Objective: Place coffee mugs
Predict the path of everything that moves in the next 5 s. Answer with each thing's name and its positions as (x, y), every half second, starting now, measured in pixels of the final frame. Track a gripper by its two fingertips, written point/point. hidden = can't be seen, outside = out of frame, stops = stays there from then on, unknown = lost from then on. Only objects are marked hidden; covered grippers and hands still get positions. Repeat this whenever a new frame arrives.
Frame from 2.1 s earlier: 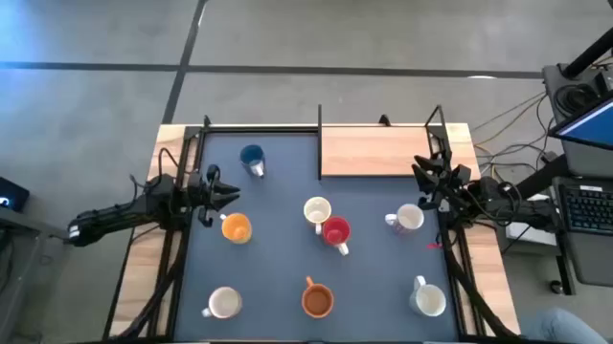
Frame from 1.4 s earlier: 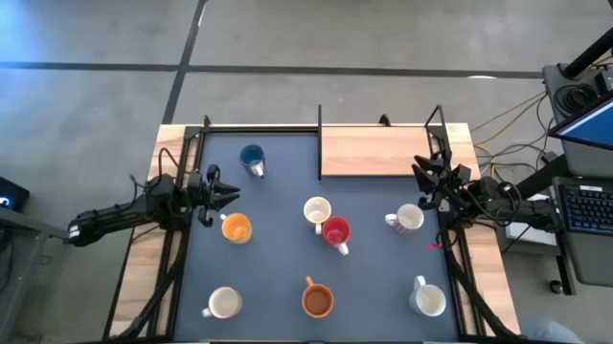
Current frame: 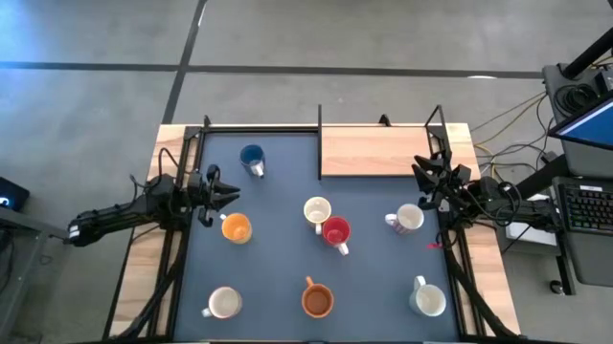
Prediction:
robot's right gripper: (402, 166)/(404, 160) (402, 166)/(404, 160) (402, 166)/(404, 159) (402, 166)/(404, 160) (402, 166)/(404, 159) (404, 165)/(405, 159) (392, 168)/(394, 163) (395, 179)/(399, 175) (399, 209)/(402, 205) (408, 218)/(411, 213) (407, 231)/(410, 225)

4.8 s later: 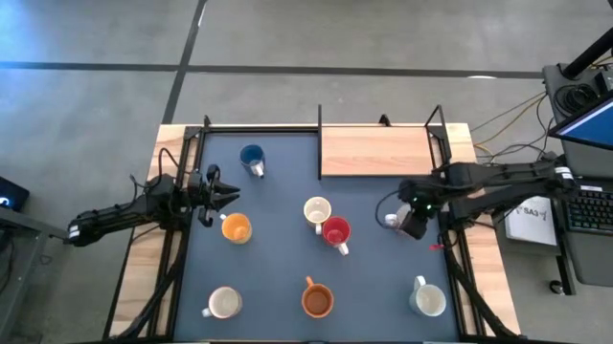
white patterned mug: (406, 220) (406, 220) (411, 220) (406, 204) (404, 196) (405, 196) (405, 197) (405, 198) (409, 199) (406, 192) (407, 170)
robot's right gripper: (407, 227)/(410, 221) (406, 234)/(409, 228) (406, 230)/(406, 229) (397, 208)/(398, 208) (396, 205)/(398, 204) (396, 206)/(399, 202) (402, 215)/(404, 207) (408, 210)/(407, 202) (407, 209)/(407, 209) (399, 204)/(399, 203) (397, 169)/(397, 169)

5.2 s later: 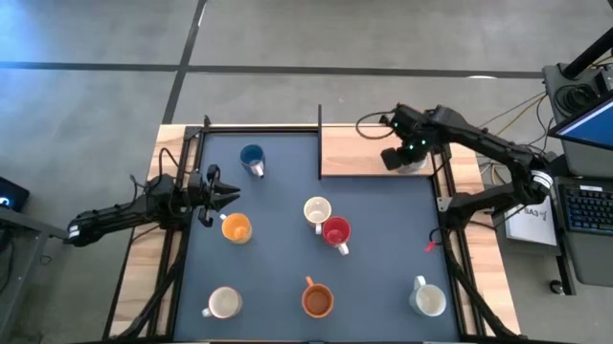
white patterned mug: (410, 159) (419, 150) (417, 150) (416, 151) (415, 151) (415, 150) (418, 143) (419, 133) stops
robot's right gripper: (403, 161)/(403, 161) (411, 155)/(411, 155) (405, 146)/(408, 144) (425, 154)/(430, 148) (421, 155)/(424, 148) (418, 159)/(421, 152) (417, 154)/(417, 154) (409, 137)/(409, 137) (405, 134)/(405, 134) (411, 132)/(411, 132) (410, 130)/(410, 130)

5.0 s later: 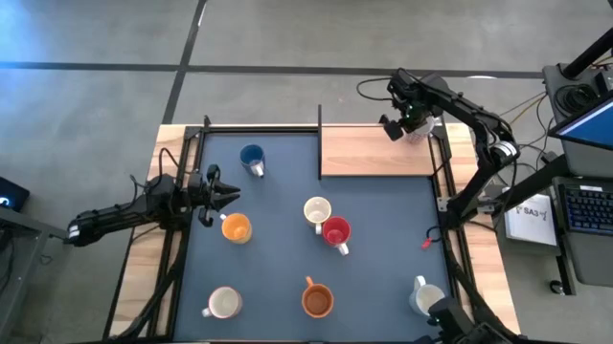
robot's left gripper: (240, 191)/(239, 195) (240, 191)/(239, 195) (240, 191)/(239, 195) (240, 191)/(239, 195) (223, 172)/(223, 177) (245, 177)/(245, 180) (258, 176)/(259, 180) (249, 169)/(251, 173) (253, 166)/(254, 170) (256, 160)/(256, 165) (251, 159)/(252, 163)
robot's right gripper: (410, 130)/(410, 130) (409, 130)/(413, 128) (406, 125)/(409, 123) (384, 141)/(386, 139) (376, 161)/(378, 158) (375, 163)/(377, 160) (375, 164)/(378, 161) (380, 173)/(384, 168) stops

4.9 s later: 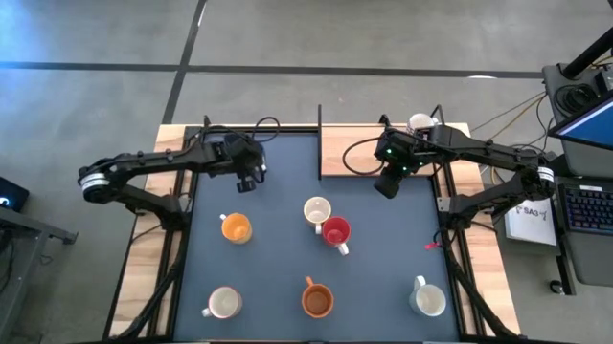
blue mug with white handle: (253, 160) (252, 160) (257, 165) (271, 191) (285, 217) (289, 226) stops
red mug with white handle: (336, 234) (336, 234) (336, 234) (336, 234) (336, 234) (336, 234) (336, 234) (336, 234) (336, 234) (342, 236) (351, 227)
robot's left gripper: (252, 160)/(253, 164) (253, 164)/(253, 166) (261, 176)/(261, 176) (279, 214)/(279, 214) (290, 230)/(290, 230) (291, 232)/(291, 237) (292, 233)/(292, 241) (284, 242)/(285, 250) (280, 245)/(280, 253) stops
robot's right gripper: (382, 176)/(385, 171) (382, 176)/(385, 171) (382, 176)/(385, 171) (382, 178)/(384, 174) (380, 194)/(382, 190) (370, 204)/(373, 198) (355, 215)/(359, 209) (345, 222)/(349, 216) (342, 225)/(345, 219) (344, 221)/(345, 221) (356, 215)/(356, 215)

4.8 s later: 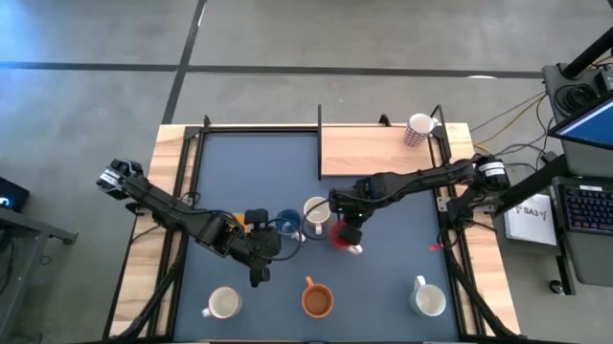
red mug with white handle: (344, 237) (362, 213) (379, 189) (394, 167) (397, 159) (398, 155) (397, 155) (397, 155) (398, 155) (401, 156) (403, 156)
robot's left gripper: (278, 244)/(279, 252) (278, 244)/(278, 252) (281, 238)/(281, 246) (285, 226)/(286, 234) stops
robot's right gripper: (348, 221)/(348, 221) (365, 203)/(365, 203) (385, 171)/(385, 171) (398, 152)/(398, 152) (400, 142)/(401, 141) (400, 141)/(400, 140) (400, 140)/(400, 140) (400, 142)/(404, 137) (384, 153)/(389, 149) (385, 156)/(390, 152) (390, 161)/(391, 160)

